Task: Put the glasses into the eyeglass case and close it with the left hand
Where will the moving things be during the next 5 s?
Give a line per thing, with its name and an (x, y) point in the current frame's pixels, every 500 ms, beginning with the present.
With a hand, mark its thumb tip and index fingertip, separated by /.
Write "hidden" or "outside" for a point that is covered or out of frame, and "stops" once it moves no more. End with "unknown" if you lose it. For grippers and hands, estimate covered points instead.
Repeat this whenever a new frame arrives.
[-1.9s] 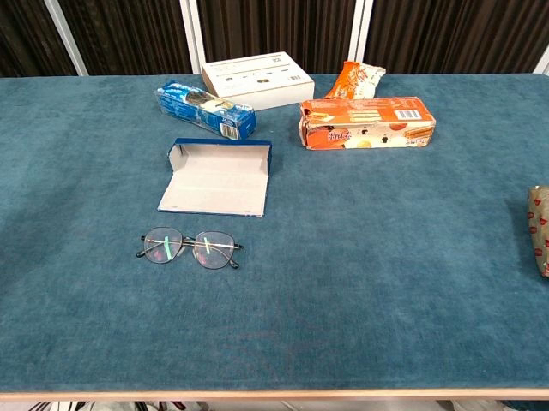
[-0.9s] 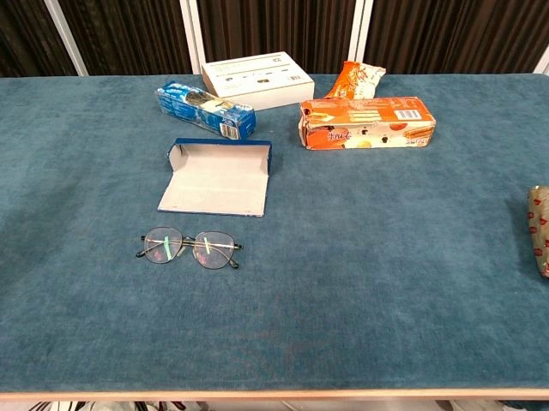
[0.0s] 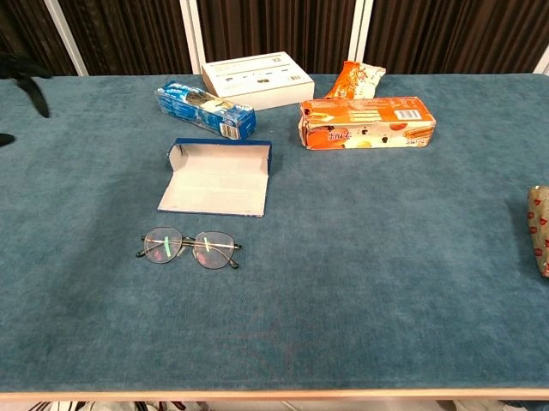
wire-frame glasses: (190, 248) (190, 248) (190, 248) (190, 248) (190, 248) (189, 248) (188, 246) (188, 245) (187, 244) (185, 239) (189, 215)
left robot hand: (14, 139)/(46, 116) (142, 197)/(157, 182) (166, 224)/(175, 212) (180, 236)/(184, 228) (182, 240)/(186, 232) (186, 245)/(190, 237) (187, 243)/(190, 236) (187, 240)/(190, 234) (187, 239)/(190, 233) (185, 233)/(188, 227) (187, 210)/(191, 204)

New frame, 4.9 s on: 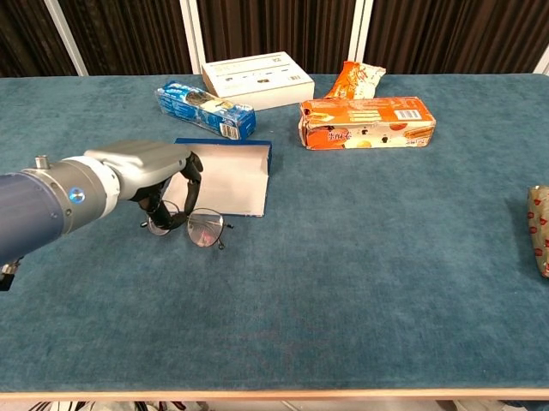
wire-frame glasses: (185, 223) (204, 182) (211, 167) (217, 166) (218, 164) (220, 162) (221, 162) (221, 162) (222, 162) (222, 167) (222, 168)
left robot hand: (184, 218)/(187, 212) (202, 178)/(206, 171) (206, 167)/(211, 161) (213, 167)/(217, 161) (215, 166)/(219, 159) (216, 164)/(221, 158) (218, 165)/(222, 158) (218, 165)/(221, 158) (219, 166)/(222, 159) (220, 167)/(224, 158) (220, 167)/(225, 155)

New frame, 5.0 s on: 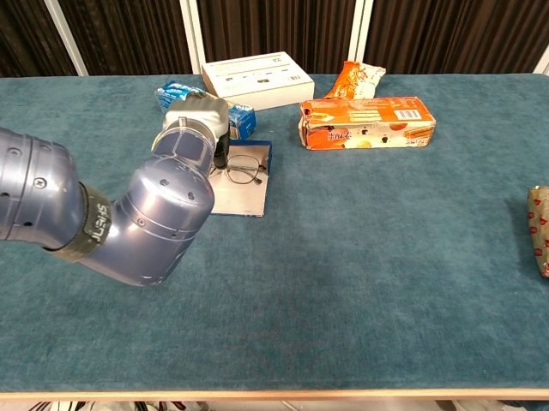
left robot hand: (220, 167)/(225, 155) (228, 158)/(239, 135) (174, 169)/(197, 118) (178, 187)/(202, 146) (192, 197)/(213, 157) (199, 198)/(217, 159) (203, 201)/(221, 161) (203, 201)/(221, 163) (205, 199)/(221, 161) (206, 194)/(221, 158) (207, 190)/(222, 154)

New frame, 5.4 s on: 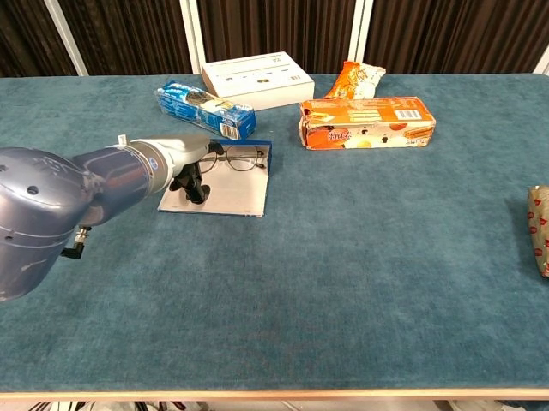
blue eyeglass case: (217, 176) (217, 176) (217, 176) (217, 176) (217, 176) (217, 176) (217, 176) (217, 176) (218, 174) (220, 169) (221, 162)
left robot hand: (208, 190)/(223, 154) (211, 190)/(226, 154) (188, 205)/(211, 157) (176, 219)/(206, 151) (186, 221)/(219, 144) (197, 221)/(230, 144) (200, 221)/(233, 145) (203, 218)/(235, 143) (205, 215)/(236, 144) (206, 208)/(235, 143) (207, 196)/(232, 137)

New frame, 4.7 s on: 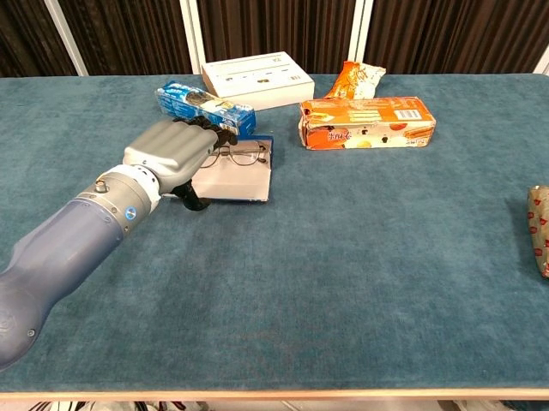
wire-frame glasses: (225, 153) (225, 151) (225, 151) (225, 151) (225, 151) (223, 154) (211, 164) (203, 168) hidden hidden hidden
blue eyeglass case: (220, 167) (221, 160) (222, 158) (222, 158) (222, 158) (220, 159) (206, 171) (198, 175) (200, 172) (206, 169) (209, 166)
left robot hand: (207, 205)/(235, 142) (207, 189)/(230, 135) (210, 172)/(226, 132) (211, 174)/(221, 149) (203, 178)/(207, 163) (193, 177)/(197, 165) (170, 186)/(176, 176) (163, 181)/(169, 168) (172, 169)/(178, 152) (179, 159)/(185, 144) (186, 154)/(191, 140)

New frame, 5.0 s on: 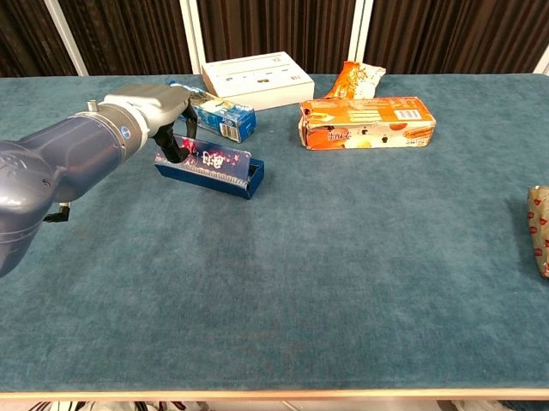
left robot hand: (186, 154)/(191, 140) (189, 151)/(193, 135) (195, 147)/(200, 132) (197, 149)/(205, 125) (200, 150)/(212, 110) (190, 157)/(212, 102) (176, 178)/(211, 124) (196, 183)/(227, 140) (200, 179)/(227, 143) (194, 178)/(222, 140) (180, 176)/(214, 122)

